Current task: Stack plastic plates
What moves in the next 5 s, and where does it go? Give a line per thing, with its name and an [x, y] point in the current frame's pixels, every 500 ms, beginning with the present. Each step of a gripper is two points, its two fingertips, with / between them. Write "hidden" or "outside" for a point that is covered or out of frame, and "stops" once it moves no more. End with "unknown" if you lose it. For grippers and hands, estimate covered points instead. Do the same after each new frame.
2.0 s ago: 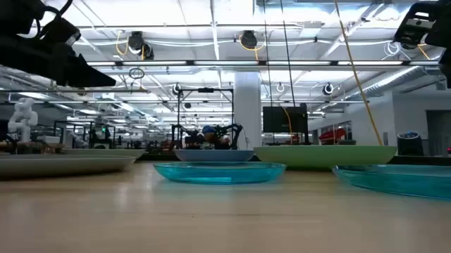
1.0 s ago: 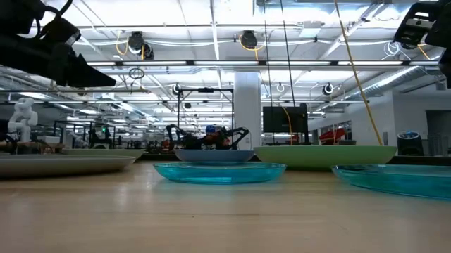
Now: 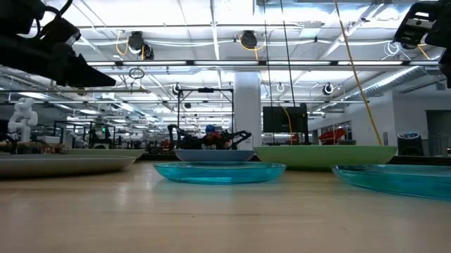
robot's left gripper: [114, 82]/[114, 81] [114, 82]/[114, 81] [118, 49]/[118, 44] [117, 41]/[118, 36] [125, 12]/[122, 5] outside outside [127, 9]/[124, 4] stops
robot's right gripper: outside outside [373, 19]/[357, 35] [350, 7]/[338, 24] [309, 11]/[303, 28] [331, 102]/[341, 114] [299, 70]/[306, 82] [327, 117]/[337, 122] [323, 130]/[333, 135] [310, 125]/[320, 131] [354, 137]/[367, 137]

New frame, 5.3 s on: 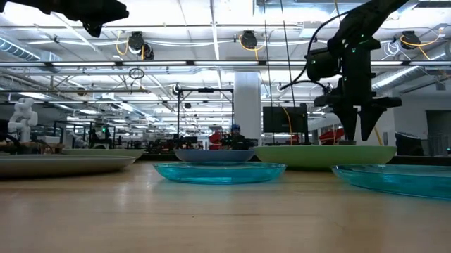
green plastic plate: [325, 157] [322, 157] [316, 156] [299, 149] [253, 99] [191, 66] [139, 87] [103, 113] [92, 123] [82, 129] [58, 143]
opaque blue plastic plate: [214, 155] [214, 155] [211, 155] [202, 155] stops
robot's left gripper: [127, 12]/[124, 7] [126, 16]/[123, 12] [126, 16]/[123, 11] [126, 16]/[123, 11] [127, 15]/[124, 9] outside outside outside outside stops
robot's right gripper: [355, 142]/[368, 142] [352, 155]/[363, 155] [352, 155]/[353, 155] [343, 141]/[344, 141] [303, 112]/[303, 113] [243, 97]/[243, 97] [196, 106]/[196, 106] [168, 127]/[168, 127] [165, 129]/[166, 130] [164, 129]/[167, 130] [158, 123]/[162, 125]

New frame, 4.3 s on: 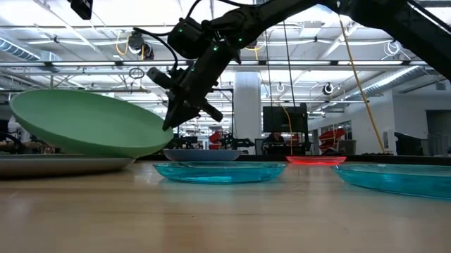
green plastic plate: [92, 124] [67, 137] [48, 148] stops
robot's left gripper: outside outside outside [119, 24]/[116, 18] [137, 56]/[137, 51] [145, 89]/[148, 87] [131, 110]/[134, 111] [163, 118]/[162, 119] [191, 120]/[191, 120] [210, 105]/[211, 105] [212, 112]/[213, 111]
robot's right gripper: [165, 129]/[166, 130] [160, 125]/[164, 128] [158, 111]/[162, 112] [225, 97]/[227, 96] [249, 71]/[250, 71] [261, 47]/[262, 47] [266, 55]/[267, 54] [284, 54]/[284, 53] [298, 60]/[297, 60] [305, 50]/[305, 51] [308, 47]/[308, 48]

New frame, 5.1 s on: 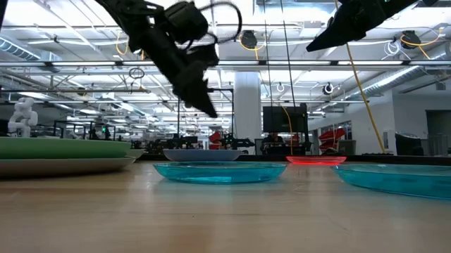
opaque blue plastic plate: [202, 155] [202, 155] [202, 155] [202, 155] [202, 155] [202, 155] [203, 152] [205, 149] [205, 139] [187, 109] [129, 91]
robot's left gripper: [213, 116]/[213, 116] [207, 130]/[208, 131] [205, 132]/[206, 132] [206, 131]/[206, 131] [207, 129]/[209, 131] [206, 149]/[209, 153] [206, 160]/[209, 164] [209, 160]/[209, 161] [216, 132]/[216, 132] [191, 97]/[191, 97] [127, 80]/[127, 80]

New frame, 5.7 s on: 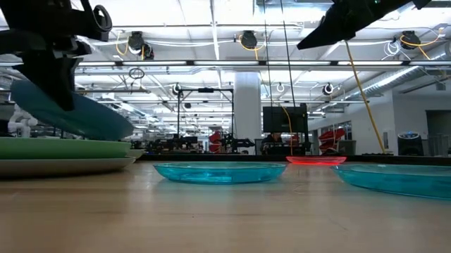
opaque blue plastic plate: [72, 111] [63, 120] [55, 129] [48, 136] hidden hidden hidden hidden hidden hidden hidden
robot's left gripper: [69, 109]/[68, 109] [57, 109]/[56, 110] [53, 111]/[51, 112] [103, 83]/[97, 83] [143, 95]/[137, 98] [166, 103]/[165, 105] [138, 113]/[138, 114] [127, 138]/[130, 140] [129, 143]/[133, 145] [132, 144]/[136, 145] [132, 152]/[136, 154]
robot's right gripper: [298, 45]/[298, 46] [295, 38]/[294, 39] [294, 35]/[293, 36] [292, 39]/[292, 40] [284, 71]/[284, 72] [279, 89]/[279, 89] [273, 83]/[273, 83] [275, 88]/[276, 88] [276, 90]/[277, 90] [278, 93]/[279, 92] [279, 94]/[280, 94]

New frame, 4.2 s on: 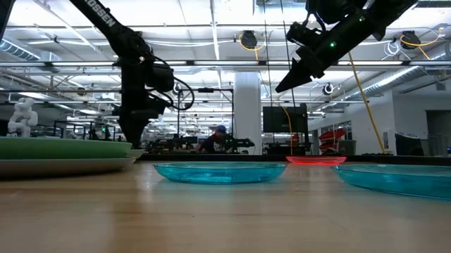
pale gray-green plastic plate: [103, 155] hidden hidden [122, 152] [126, 151] [123, 150] [90, 145] [56, 141] [48, 139] stops
robot's left gripper: [131, 143]/[135, 145] [134, 145]/[138, 146] [132, 158]/[135, 161] [136, 159]/[139, 161] [138, 159]/[138, 159] [144, 137]/[144, 138] [120, 94]/[119, 94] [46, 77]/[43, 76] [79, 72]/[77, 71] [106, 94]/[104, 94] [152, 81]/[151, 82]
robot's right gripper: [276, 91]/[277, 91] [279, 94]/[280, 94] [279, 94]/[280, 94] [279, 94]/[280, 94] [279, 94]/[280, 94] [281, 97]/[282, 96] [273, 84]/[274, 83] [265, 63]/[266, 62] [263, 55]/[264, 54] [256, 44]/[257, 45] [257, 55]/[258, 57]

